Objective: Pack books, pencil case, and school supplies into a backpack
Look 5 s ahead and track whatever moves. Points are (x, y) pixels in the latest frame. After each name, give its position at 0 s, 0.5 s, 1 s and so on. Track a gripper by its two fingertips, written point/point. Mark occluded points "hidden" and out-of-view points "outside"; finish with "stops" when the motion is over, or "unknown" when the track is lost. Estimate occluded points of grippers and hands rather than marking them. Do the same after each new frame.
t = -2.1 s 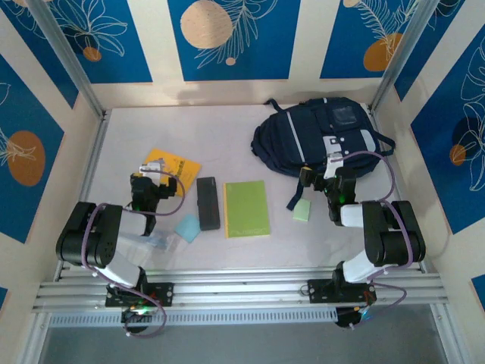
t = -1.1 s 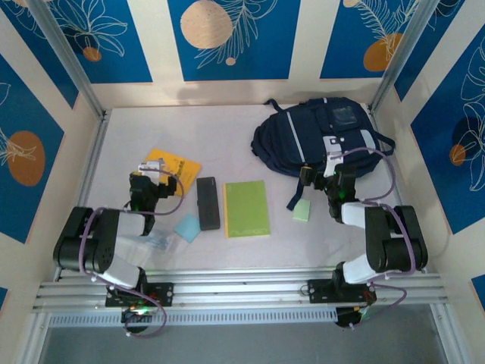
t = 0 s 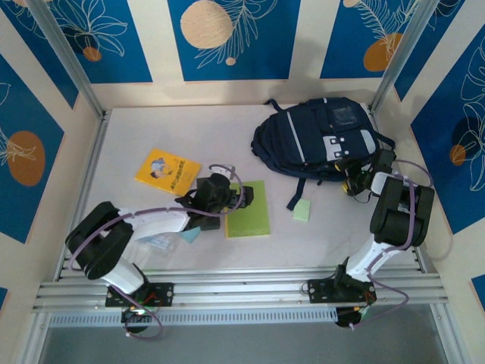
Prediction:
navy blue backpack: (318, 140) (317, 138) (301, 139) (285, 140) (276, 142) (278, 143) (274, 141) (267, 140) (270, 138) stops
left gripper: (252, 189)/(247, 202) (271, 191)/(265, 203) (276, 185)/(269, 198) (280, 179)/(273, 193) (279, 176)/(273, 189) (261, 175)/(259, 181) (260, 174)/(257, 180) (278, 175)/(271, 185) (278, 167)/(273, 178) (276, 171)/(273, 178) (274, 173)/(271, 177)
right gripper: (336, 165)/(344, 189) (337, 168)/(342, 179) (320, 165)/(325, 176) (303, 162)/(307, 173) (294, 161)/(299, 171) (300, 165)/(304, 174) (295, 161)/(298, 170) (285, 159)/(288, 168) (284, 157)/(286, 166) stops

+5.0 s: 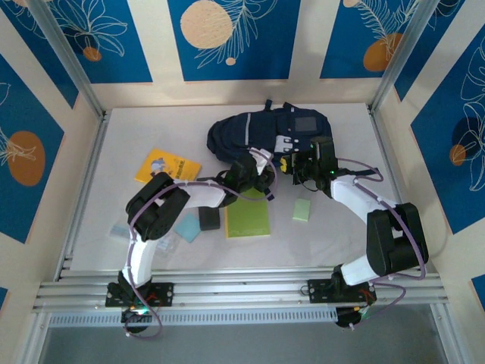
navy blue backpack: (271, 136) (272, 136) (272, 135) (273, 135) (276, 137) (278, 140) (277, 141) (276, 142) (276, 144) (277, 148) (277, 152)
left gripper: (274, 173)/(271, 177) (262, 173)/(260, 177) (250, 173)/(248, 177) (243, 174)/(241, 178) (254, 178)/(252, 182) (264, 181)/(262, 186) (256, 180)/(254, 185) (248, 179)/(246, 184) (244, 179)/(242, 183) (257, 182)/(255, 186) (270, 184)/(268, 189)
right gripper: (283, 158)/(283, 168) (289, 153)/(290, 162) (295, 148)/(297, 157) (297, 147)/(301, 155) (285, 160)/(290, 168) (273, 174)/(279, 181) (275, 170)/(281, 179) (277, 167)/(284, 177) (278, 166)/(287, 178) (280, 173)/(291, 191) (281, 180)/(296, 204)

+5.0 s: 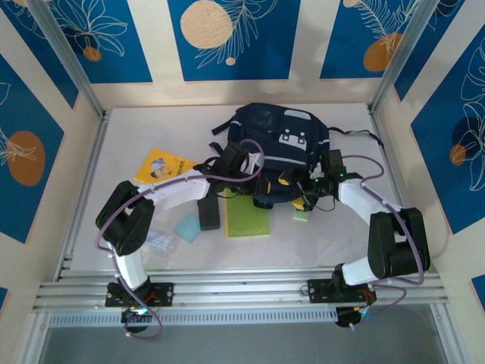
navy blue backpack: (277, 152) (273, 152) (270, 151) (269, 147) (268, 144) (269, 143) (284, 144) (296, 144) stops
left gripper: (270, 184)/(268, 189) (263, 191)/(261, 195) (237, 175)/(235, 180) (250, 173)/(248, 177) (262, 170)/(261, 174) (244, 171)/(242, 175) (243, 154)/(242, 158) (258, 148)/(257, 153) (251, 166)/(249, 172) (243, 185)/(241, 192) (236, 203)/(233, 211)
right gripper: (281, 180)/(296, 204) (285, 187)/(290, 195) (301, 174)/(305, 180) (297, 177)/(302, 190) (293, 180)/(299, 199) (300, 178)/(304, 188) (306, 183)/(310, 194) (299, 178)/(311, 199) (284, 185)/(296, 202) (269, 191)/(281, 206) (255, 198)/(266, 210)

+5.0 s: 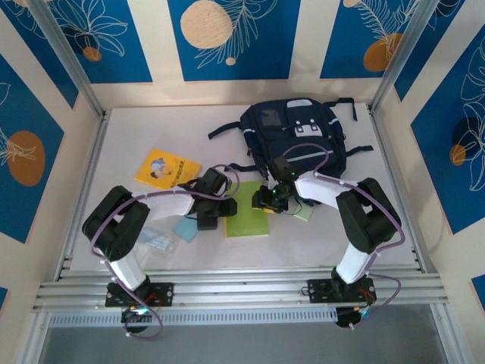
green notebook with yellow spine: (246, 209) (248, 208) (248, 208) (246, 208) (245, 207) (247, 202) (252, 194) (257, 187) (252, 180) (245, 174) (233, 160)
left gripper: (236, 203)/(233, 211) (237, 203)/(235, 210) (237, 203)/(235, 210) (238, 203)/(235, 210) (238, 203)/(236, 210) (240, 198)/(237, 206) (242, 189)/(240, 198) (244, 180)/(242, 191) (238, 173)/(237, 182) (231, 167)/(230, 173) (221, 157)/(221, 162)
right gripper: (255, 198)/(266, 210) (256, 196)/(269, 209) (258, 202)/(271, 215) (254, 200)/(266, 211) (251, 198)/(261, 207) (255, 193)/(263, 201) (264, 187)/(270, 194) (273, 181)/(277, 186) (270, 182)/(280, 192) (266, 184)/(282, 201) (245, 182)/(260, 204)

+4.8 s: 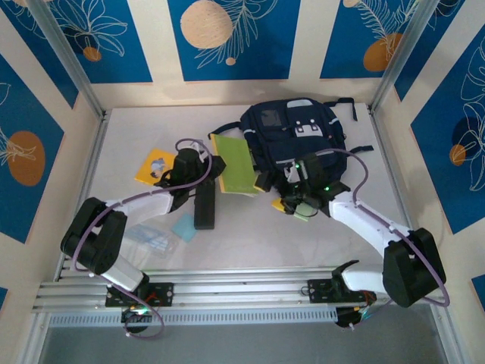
navy blue backpack: (296, 146) (296, 146) (296, 146) (296, 146) (296, 146) (296, 146) (283, 152) (263, 159) stops
green notebook with yellow spine: (236, 165) (230, 155) (234, 151) (269, 137) (327, 140) (338, 150) (323, 160) (306, 161) (319, 153) (321, 154) (333, 155)
small light green pad: (305, 210) hidden hidden (305, 210) (305, 210) (305, 210) (295, 216) (283, 223) stops
left gripper: (223, 160)/(223, 165) (219, 154)/(219, 160) (219, 155)/(219, 162) (233, 154)/(236, 166) (275, 154)/(269, 167) (277, 154)/(272, 163) (262, 160)/(258, 166) (247, 167)/(244, 174) (264, 180)/(255, 191) (267, 191)/(259, 199) (266, 185)/(261, 191)
right gripper: (256, 187)/(275, 205) (234, 177)/(244, 199) (241, 170)/(245, 180) (274, 154)/(277, 162) (329, 156)/(332, 164) (339, 165)/(342, 173) (328, 174)/(331, 181) (314, 174)/(318, 181) (325, 166)/(329, 173) (327, 167)/(332, 175) (337, 169)/(341, 177)

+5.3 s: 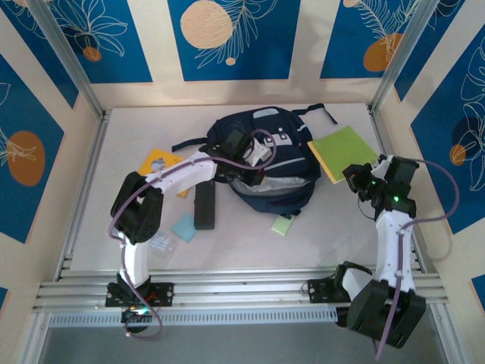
navy blue backpack: (264, 158) (264, 151) (265, 149) stops
green notebook with yellow spine: (343, 155) (350, 169) (344, 174) (337, 173) (315, 163) (292, 153) (283, 146) (282, 145) (272, 144) (270, 144) (273, 147)
left gripper: (264, 176)/(261, 180) (260, 146)/(258, 150) (263, 135)/(261, 140) (265, 133)/(263, 138) (265, 134)/(264, 139) (266, 136)/(264, 140) (266, 136)/(264, 141) (267, 137)/(265, 142) (268, 138)/(267, 143) (269, 141)/(267, 146) (268, 148)/(266, 152)
right gripper: (345, 171)/(349, 178) (347, 183)/(350, 191) (341, 187)/(344, 194) (334, 186)/(338, 194) (313, 175)/(316, 183) (292, 165)/(295, 172) (283, 158)/(286, 166) (282, 158)/(286, 166) (273, 157)/(276, 166) (279, 156)/(286, 170) (299, 158)/(314, 180)

